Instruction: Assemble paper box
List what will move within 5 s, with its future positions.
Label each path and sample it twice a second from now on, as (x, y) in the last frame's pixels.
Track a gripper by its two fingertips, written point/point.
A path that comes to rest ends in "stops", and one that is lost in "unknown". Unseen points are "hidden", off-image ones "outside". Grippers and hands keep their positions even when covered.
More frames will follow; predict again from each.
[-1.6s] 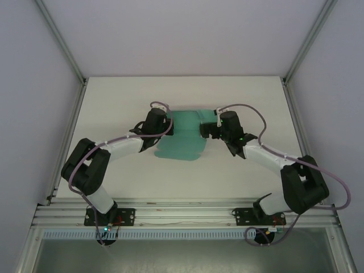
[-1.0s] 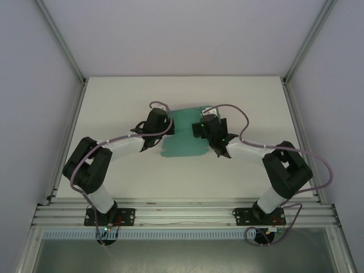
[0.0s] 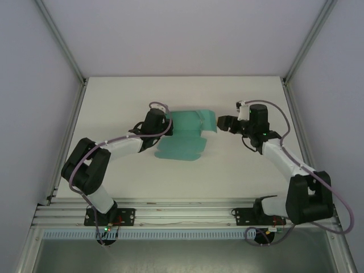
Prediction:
teal paper box: (184, 134) (183, 135) (182, 135) (184, 133) (190, 130) (192, 130) (191, 128) (192, 127) (191, 129) (188, 134) (186, 139)
robot's left gripper: (172, 122)/(173, 122) (174, 122)/(174, 122) (170, 122)/(171, 122) (169, 123)/(170, 123) (173, 121)/(174, 121) (174, 123)/(175, 123) (174, 122)/(175, 122) (175, 119)/(176, 119) (175, 122)/(176, 122) (175, 121)/(176, 121) (183, 130)/(184, 131)
robot's right gripper: (215, 121)/(225, 118) (200, 125)/(205, 120) (189, 124)/(195, 119) (193, 119)/(194, 119) (200, 115)/(200, 115) (199, 118)/(202, 117) (201, 116)/(201, 116) (205, 113)/(205, 113) (201, 118)/(207, 116) (193, 115)/(211, 107) (216, 118)/(237, 116)

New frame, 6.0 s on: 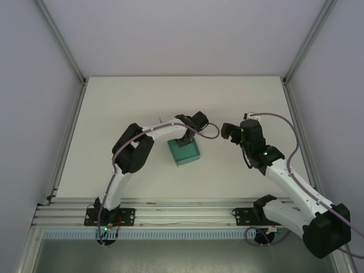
teal paper box: (181, 146) (183, 145) (182, 146) (182, 146) (182, 146) (181, 138) (181, 129) (183, 130) stops
robot's left gripper: (181, 136)/(181, 137) (182, 129)/(184, 137) (185, 119)/(192, 138) (152, 89)/(173, 99) (122, 129)/(141, 126) (119, 129)/(139, 125) (116, 128)/(136, 123) (128, 125)/(147, 123) (150, 107)/(165, 115) (162, 110)/(168, 118) (168, 119)/(169, 120)
robot's right gripper: (223, 127)/(244, 127) (223, 128)/(244, 128) (224, 128)/(245, 128) (202, 137)/(215, 123) (179, 139)/(178, 126) (180, 136)/(180, 134) (194, 137)/(195, 136) (190, 144)/(199, 142) (193, 118)/(212, 109) (190, 117)/(197, 107) (196, 118)/(198, 115)

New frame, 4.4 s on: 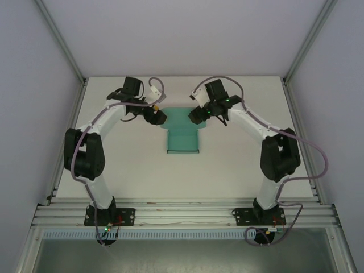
teal paper box: (183, 130) (184, 131) (183, 127) (186, 121) (187, 119) (187, 118) (186, 120) (185, 123) (184, 126) stops
robot's left gripper: (161, 109)/(168, 118) (168, 118)/(169, 120) (168, 116)/(169, 116) (173, 110)/(174, 110) (172, 104)/(172, 104) (175, 107)/(176, 107) (176, 114)/(176, 114) (172, 120)/(179, 120) (159, 114)/(178, 114) (160, 109)/(178, 105) (163, 125)/(177, 122)
robot's right gripper: (189, 116)/(197, 105) (196, 119)/(198, 114) (197, 116)/(197, 116) (198, 108)/(199, 108) (194, 105)/(194, 105) (196, 107)/(197, 107) (196, 112)/(197, 112) (196, 117)/(196, 117) (196, 119)/(196, 119) (195, 121)/(195, 121) (193, 134)/(195, 133)

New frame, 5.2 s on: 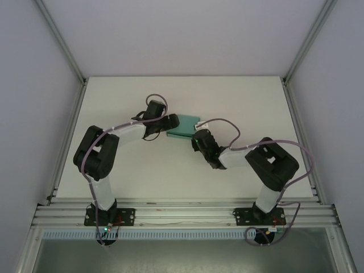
teal paper box: (183, 127) (184, 127) (183, 126) (182, 126) (181, 125) (180, 124) (181, 123) (187, 121) (191, 121) (191, 123) (191, 125)
robot's left gripper: (164, 125)/(178, 121) (167, 126)/(178, 123) (169, 125)/(175, 123) (168, 125)/(170, 124) (166, 125)/(167, 124) (166, 125)/(167, 125) (160, 123)/(170, 118) (175, 115)/(187, 129) (180, 121)/(187, 141) (180, 117)/(185, 138) (182, 120)/(184, 130)
robot's right gripper: (192, 136)/(196, 134) (190, 144)/(203, 136) (196, 132)/(214, 129) (190, 123)/(206, 124) (185, 123)/(199, 126) (181, 121)/(190, 125) (183, 119)/(188, 122) (194, 116)/(198, 120) (195, 116)/(198, 123) (195, 118)/(197, 126) (196, 118)/(199, 126)

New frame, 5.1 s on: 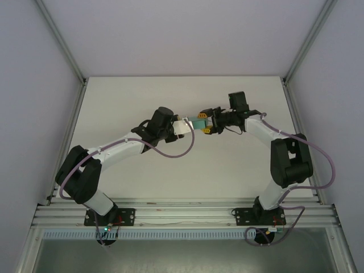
teal paper box: (191, 125) (191, 126) (188, 136) (186, 141) (186, 143) (186, 143) (186, 143) (186, 143) (185, 143) (183, 143) (180, 144)
robot's left gripper: (182, 120)/(184, 130) (181, 124)/(183, 133) (179, 134)/(180, 143) (178, 138)/(178, 146) (179, 141)/(179, 149) (180, 141)/(180, 149) (180, 141)/(180, 148) (179, 140)/(180, 147) (179, 139)/(180, 147) (179, 136)/(181, 146) (177, 126)/(182, 144)
robot's right gripper: (196, 118)/(199, 127) (195, 117)/(202, 134) (205, 105)/(218, 116) (212, 111)/(229, 109) (202, 129)/(215, 116) (199, 137)/(205, 127) (199, 132)/(200, 131) (197, 131)/(197, 131) (197, 131)/(197, 131) (196, 132)/(196, 132) (195, 134)/(195, 134)

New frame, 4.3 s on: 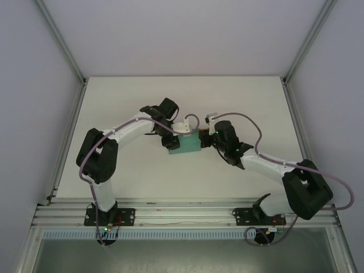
teal paper box: (184, 143) (181, 144) (179, 145) (178, 144) (178, 144) (178, 145) (178, 146) (178, 146) (178, 148) (179, 149) (181, 150)
robot's left gripper: (179, 138)/(180, 146) (178, 131)/(182, 149) (169, 118)/(180, 136) (160, 131)/(168, 138) (161, 135)/(166, 139) (162, 139)/(162, 139) (162, 141)/(163, 141) (164, 141)/(164, 141) (165, 147)/(165, 147) stops
robot's right gripper: (196, 131)/(196, 131) (196, 133)/(196, 133) (192, 136)/(192, 136) (191, 136)/(191, 136) (191, 136)/(191, 136) (190, 136)/(190, 136) (189, 137)/(189, 137) (190, 138)/(190, 138) (191, 141)/(191, 141) (184, 147)/(194, 141) (182, 140)/(200, 131)

